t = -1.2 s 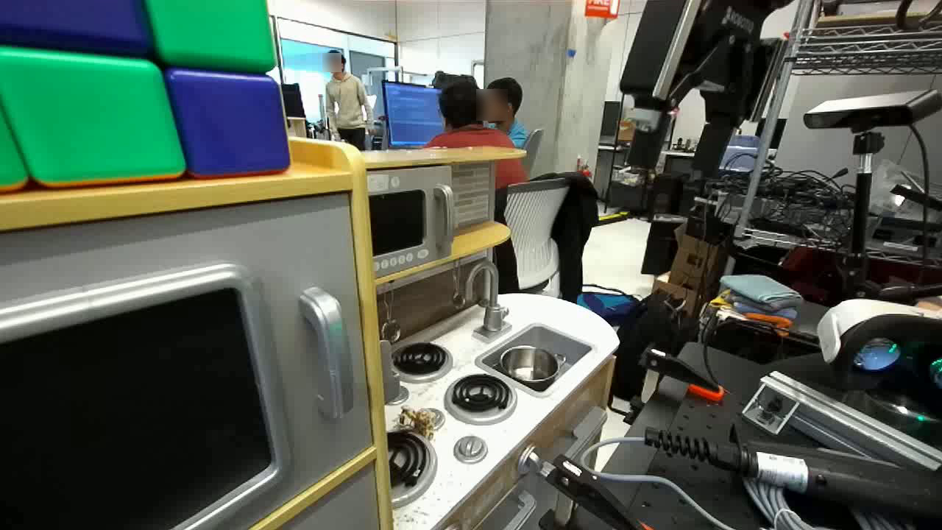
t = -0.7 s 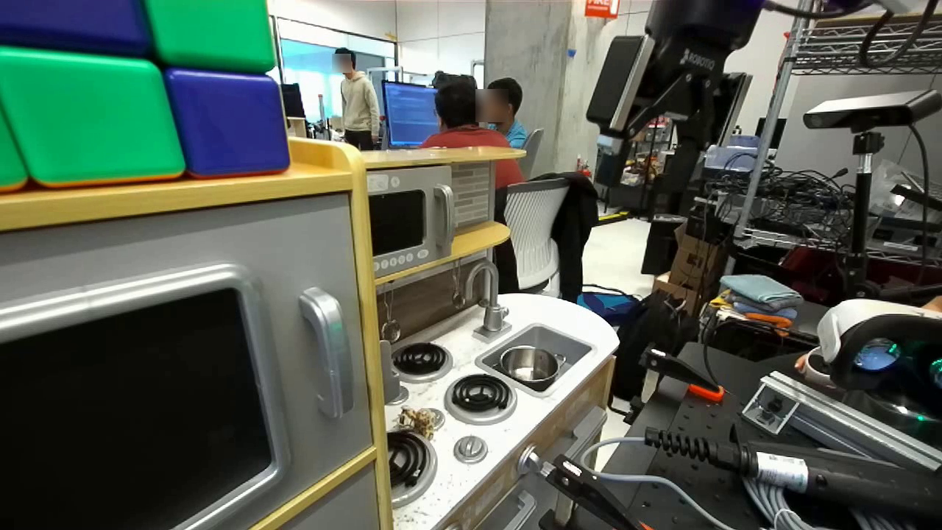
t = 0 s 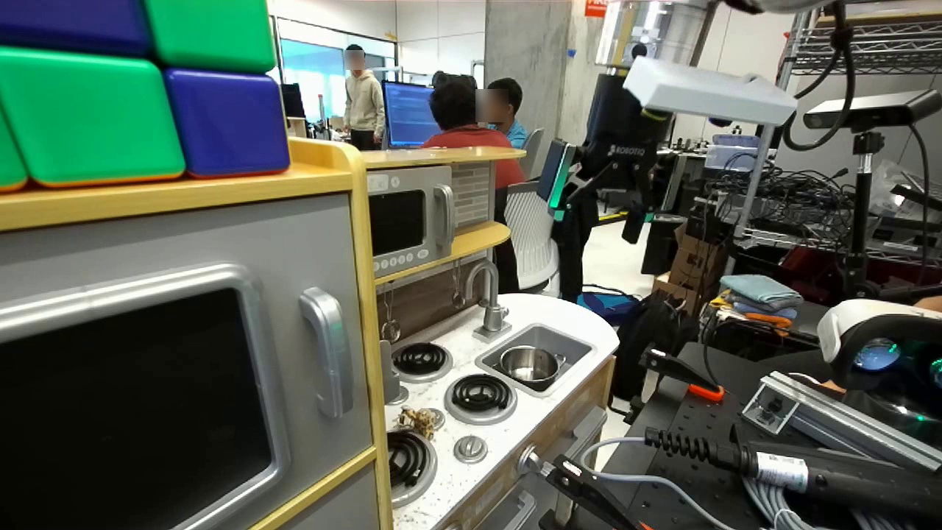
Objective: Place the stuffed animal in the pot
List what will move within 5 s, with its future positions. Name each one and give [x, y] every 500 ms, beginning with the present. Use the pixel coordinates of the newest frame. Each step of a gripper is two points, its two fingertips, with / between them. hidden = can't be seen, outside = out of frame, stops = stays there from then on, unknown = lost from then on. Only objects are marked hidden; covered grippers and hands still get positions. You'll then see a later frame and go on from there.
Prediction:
small brown spotted stuffed animal: [418, 421] [418, 421] [418, 421] [418, 421] [418, 421] [418, 421] [418, 421] [418, 421] [414, 420] [403, 419] [406, 396]
gripper: [626, 240]/[561, 241] [609, 254]/[544, 258] [601, 267]/[534, 269] [554, 306]/[490, 297] [496, 333]/[443, 321] [470, 367]/[421, 355] [466, 370]/[417, 358] [445, 389]/[404, 365] [434, 420]/[399, 391] [416, 422]/[399, 406] [410, 407]/[407, 404]

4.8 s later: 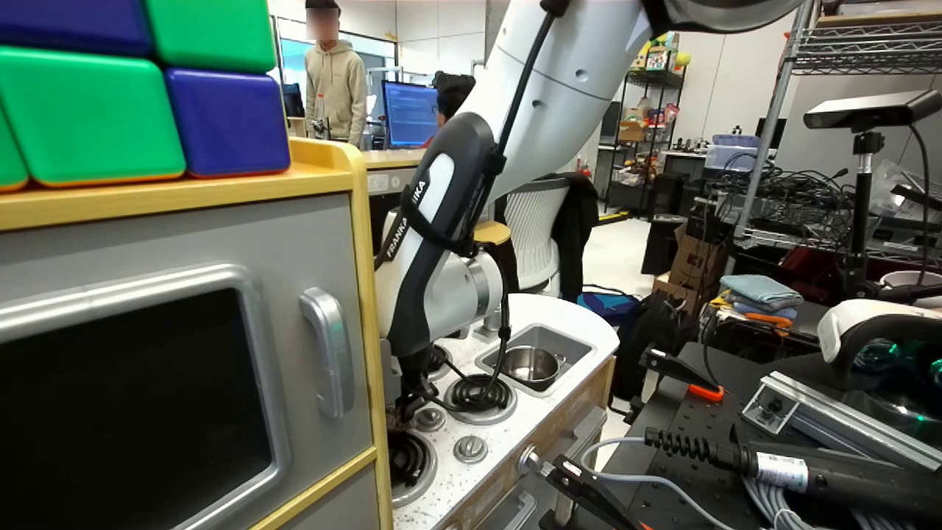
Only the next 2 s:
small brown spotted stuffed animal: [396, 417] [424, 367] [493, 331] [525, 353] [525, 371]
gripper: [408, 418]/[403, 412] [443, 366]/[441, 363] [508, 342]/[506, 339] [557, 352]/[552, 344] [536, 358]/[520, 336]

